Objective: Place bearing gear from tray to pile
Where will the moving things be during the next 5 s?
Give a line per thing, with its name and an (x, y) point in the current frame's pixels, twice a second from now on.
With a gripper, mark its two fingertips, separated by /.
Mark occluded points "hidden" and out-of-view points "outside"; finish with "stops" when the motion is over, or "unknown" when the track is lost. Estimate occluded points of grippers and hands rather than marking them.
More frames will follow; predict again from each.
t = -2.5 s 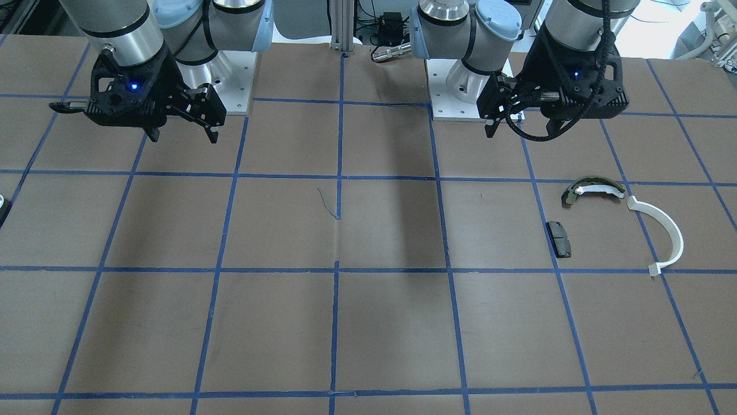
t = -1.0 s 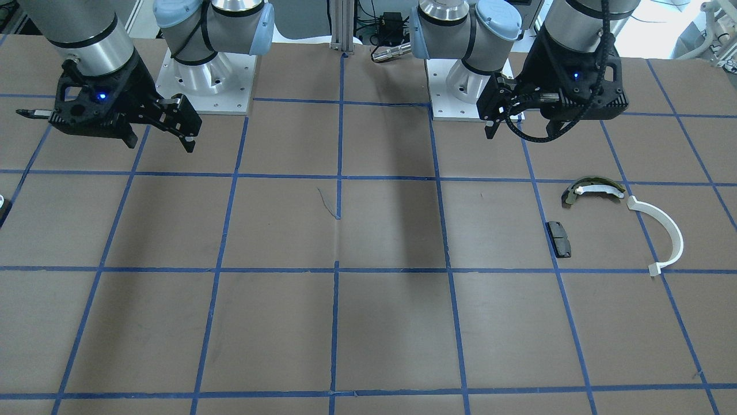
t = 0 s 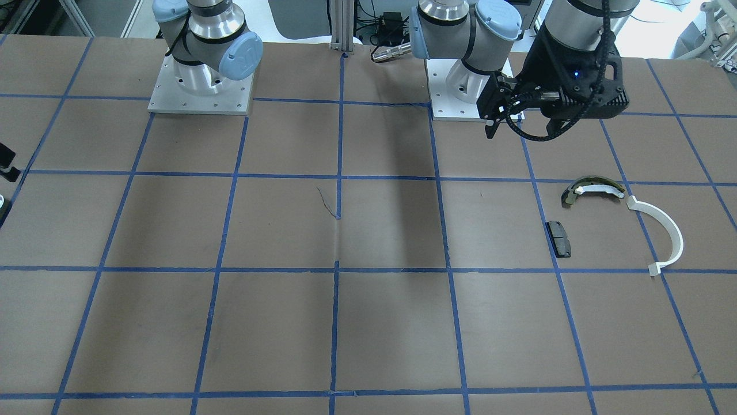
robot's right gripper: (19, 176)/outside outside outside outside outside outside outside outside outside (32, 235)/(21, 236) (183, 251)/(173, 251)

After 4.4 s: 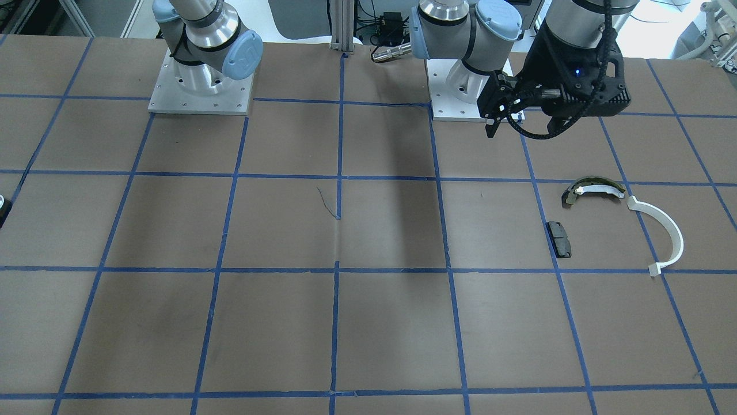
robot's left gripper: (548, 133)/(491, 134) (548, 134)/(491, 134) (546, 134)/(490, 135) (540, 151)/(485, 151) (523, 197)/(473, 198) (478, 221)/(435, 222) (398, 214)/(357, 213) (368, 216)/(329, 216) (362, 230)/(324, 230) (356, 233)/(327, 233) (349, 236)/(336, 236)
robot's right gripper: (11, 228)/(0, 230) (154, 252)/(143, 252) (278, 249)/(269, 248) (338, 227)/(329, 227) (351, 227)/(333, 227) (273, 256)/(230, 253) (113, 251)/(65, 251) (9, 222)/outside outside outside outside

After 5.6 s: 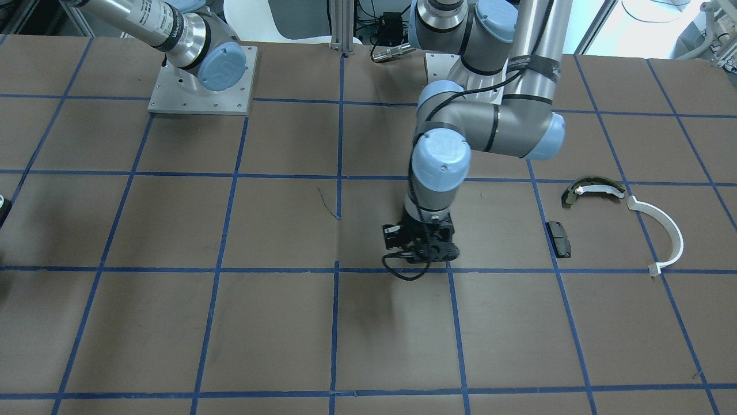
robot's left gripper: (413, 249)/(400, 250) (519, 253)/(506, 254) (575, 245)/(563, 246) (590, 241)/(577, 241) (607, 238)/(575, 240) (610, 235)/(569, 236) (581, 209)/(534, 214) (533, 162)/(479, 162) (512, 151)/(456, 146) (512, 152)/(457, 148) (511, 142)/(457, 140)
robot's right gripper: outside outside outside outside (37, 245)/(25, 245) (189, 243)/(178, 240) (281, 244)/(272, 241) (329, 244)/(320, 240) (350, 234)/(341, 231) (355, 237)/(336, 231) (310, 246)/(270, 237)

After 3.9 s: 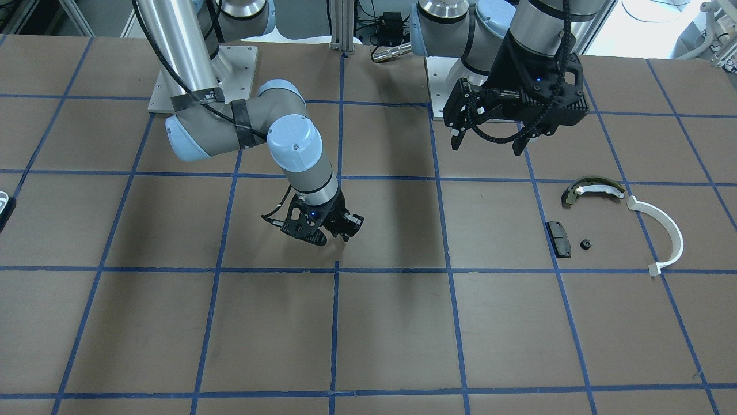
robot's left gripper: (514, 153)/(458, 148) (513, 153)/(457, 149) (513, 143)/(459, 140) (476, 150)/(424, 150) (398, 196)/(354, 197) (372, 214)/(332, 214) (368, 220)/(330, 220) (365, 228)/(329, 227) (355, 230)/(339, 230) (357, 232)/(344, 232) (400, 232)/(386, 233)
robot's right gripper: (346, 237)/(337, 234) (354, 234)/(342, 230) (328, 248)/(292, 239) (268, 229)/(226, 220) (249, 201)/(204, 193) (203, 179)/(155, 171) (181, 172)/(132, 163) (172, 167)/(120, 157) (179, 158)/(124, 149) (196, 156)/(141, 147) (196, 156)/(142, 148)

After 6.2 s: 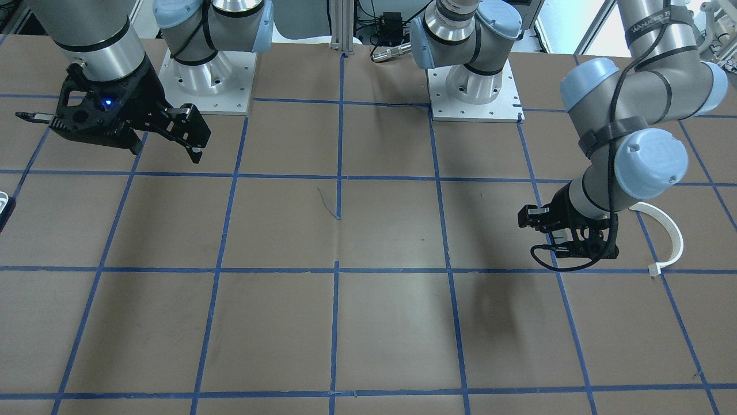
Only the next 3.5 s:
robot's left gripper: (561, 227)/(547, 226) (599, 235)/(586, 234) (604, 245)/(591, 244) (605, 248)/(590, 247) (626, 246)/(587, 241) (624, 235)/(582, 231) (590, 208)/(543, 210) (527, 165)/(474, 167)

